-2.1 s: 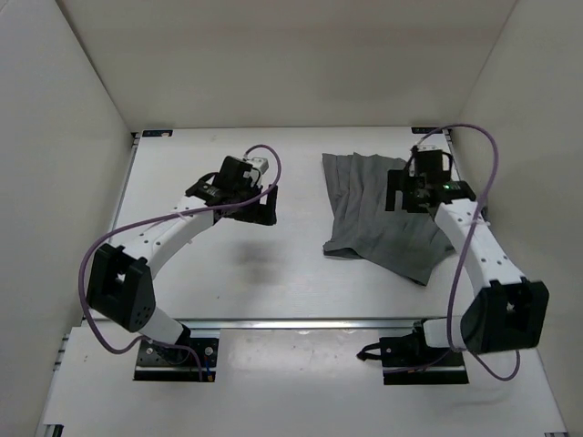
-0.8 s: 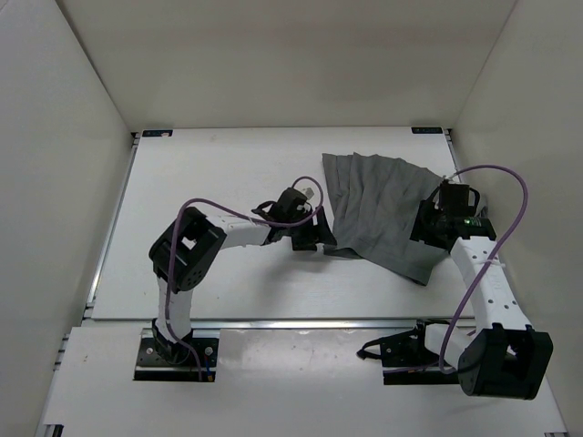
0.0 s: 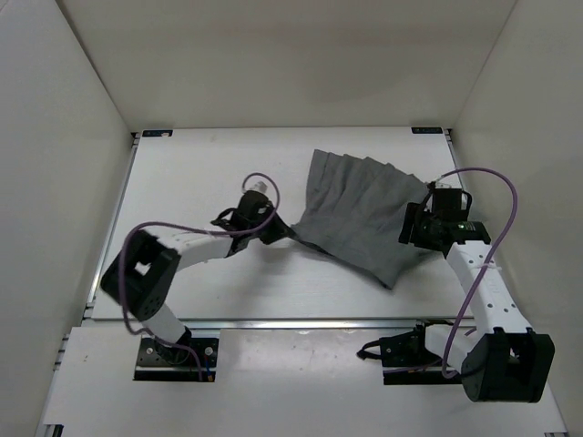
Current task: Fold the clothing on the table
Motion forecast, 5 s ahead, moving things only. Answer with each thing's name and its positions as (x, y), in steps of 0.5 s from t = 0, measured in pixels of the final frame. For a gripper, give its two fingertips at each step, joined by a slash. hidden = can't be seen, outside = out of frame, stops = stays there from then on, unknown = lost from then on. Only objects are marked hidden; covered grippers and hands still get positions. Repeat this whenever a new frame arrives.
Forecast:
grey pleated skirt: (367, 215) (337, 221) (313, 226) (300, 222) (297, 208) (297, 208) (297, 208) (298, 208) (300, 211) (300, 212) (300, 206)
robot's left gripper: (292, 232)/(292, 232) (258, 235)/(258, 235) (246, 248)/(246, 248) (243, 257)/(243, 257) (241, 258)/(241, 258) (241, 260)/(241, 260) (241, 259)/(241, 259) (241, 259)/(241, 259) (242, 261)/(242, 261) (232, 262)/(232, 262) (232, 263)/(232, 263)
robot's right gripper: (401, 239)/(419, 242) (381, 253)/(394, 255) (357, 262)/(371, 267) (353, 235)/(353, 235) (357, 237)/(371, 240) (345, 251)/(356, 256) (340, 249)/(353, 258) (341, 246)/(353, 255) (355, 258)/(356, 258) (352, 255)/(363, 259) (346, 267)/(346, 267)

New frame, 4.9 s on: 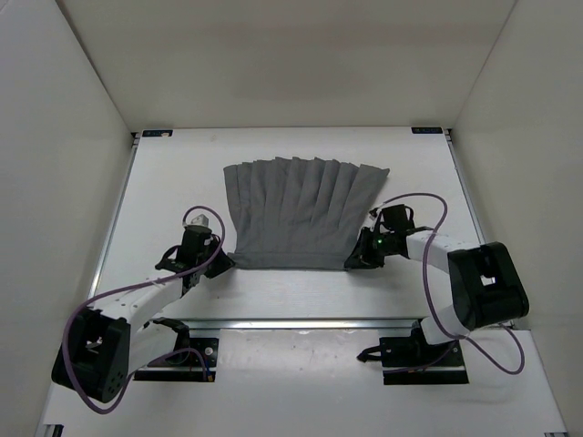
grey pleated skirt: (300, 212) (299, 185) (302, 185) (307, 204) (304, 183) (307, 220) (306, 236) (315, 205) (318, 192) (320, 189) (323, 198)
robot's left gripper: (232, 263)/(232, 263) (238, 193)/(238, 193) (224, 150)/(224, 150) (230, 146)/(230, 146) (228, 163)/(228, 163) (239, 254)/(239, 254) (238, 264)/(238, 264) (243, 194)/(243, 194) (240, 178)/(254, 162) (251, 189)/(270, 181) (256, 210)/(256, 210)
robot's right gripper: (346, 265)/(346, 266) (359, 205)/(359, 205) (377, 170)/(377, 170) (366, 163)/(366, 163) (364, 180)/(364, 180) (362, 261)/(362, 261) (364, 280)/(364, 280) (366, 188)/(366, 188) (365, 143)/(375, 150) (360, 179)/(373, 183) (361, 205)/(361, 205)

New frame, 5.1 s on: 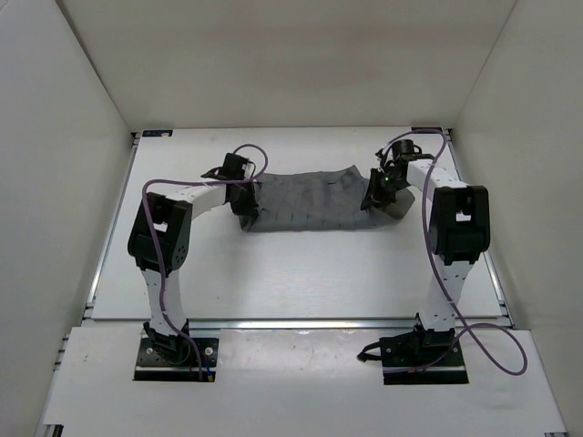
grey pleated skirt: (323, 200) (316, 227) (315, 229) (317, 227) (319, 225) (319, 224) (319, 222) (319, 222) (318, 222) (310, 222) (296, 222)
robot's left gripper: (255, 214)/(255, 214) (244, 237)/(244, 237) (243, 242)/(243, 242) (242, 243)/(242, 243) (245, 240)/(245, 240) (242, 217)/(253, 214) (229, 232)/(242, 228) (229, 241)/(240, 238) (237, 239)/(237, 239) stops
robot's right gripper: (362, 209)/(362, 209) (350, 216)/(370, 215) (348, 207)/(361, 204) (345, 202)/(345, 202) (362, 198)/(362, 198) (357, 199)/(366, 201) (383, 201)/(399, 206) (396, 233)/(412, 242) (397, 229)/(405, 234) (381, 211)/(381, 211) (305, 196)/(305, 196)

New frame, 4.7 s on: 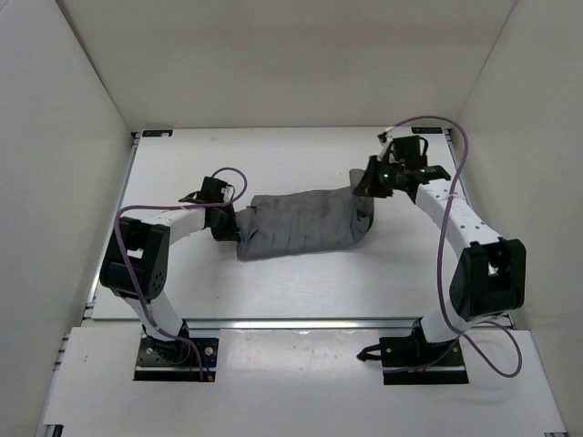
grey pleated skirt: (306, 221) (291, 223) (283, 227) (280, 228) (278, 227) (293, 224) (306, 222) stops
robot's left gripper: (239, 239)/(239, 239) (240, 239)/(240, 239) (241, 239)/(241, 239) (240, 240)/(241, 240) (232, 243)/(239, 240) (220, 233)/(234, 226) (220, 233)/(235, 226) (237, 242)/(251, 236) (247, 246)/(261, 239) (259, 242)/(259, 241) (259, 242)/(260, 241)
robot's right gripper: (354, 193)/(354, 193) (287, 202)/(287, 202) (253, 227)/(253, 227) (239, 239)/(239, 239) (241, 241)/(241, 241) (250, 239)/(250, 239) (266, 237)/(273, 234) (302, 207)/(314, 205) (325, 235)/(338, 233) (330, 231)/(330, 231) (312, 227)/(324, 223)

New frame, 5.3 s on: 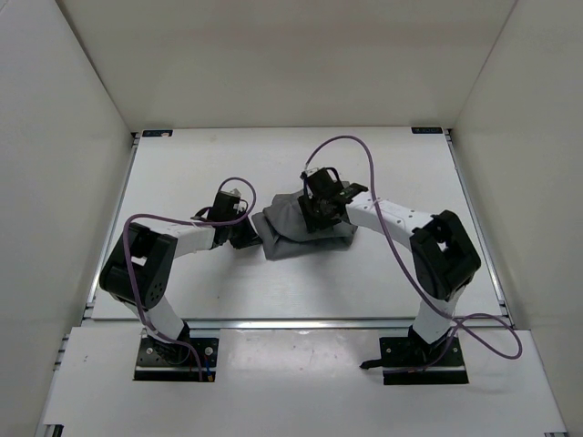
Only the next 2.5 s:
grey pleated skirt: (306, 221) (300, 223) (294, 225) stops
robot's left gripper: (259, 242)/(260, 241) (260, 241)/(260, 241) (260, 241)/(260, 241) (248, 230)/(253, 227) (232, 232)/(256, 221) (230, 231)/(256, 224)
robot's right gripper: (310, 229)/(319, 226) (297, 225)/(297, 225) (284, 246)/(284, 246) (284, 255)/(285, 254) (290, 226)/(300, 222) (357, 230)/(371, 230)

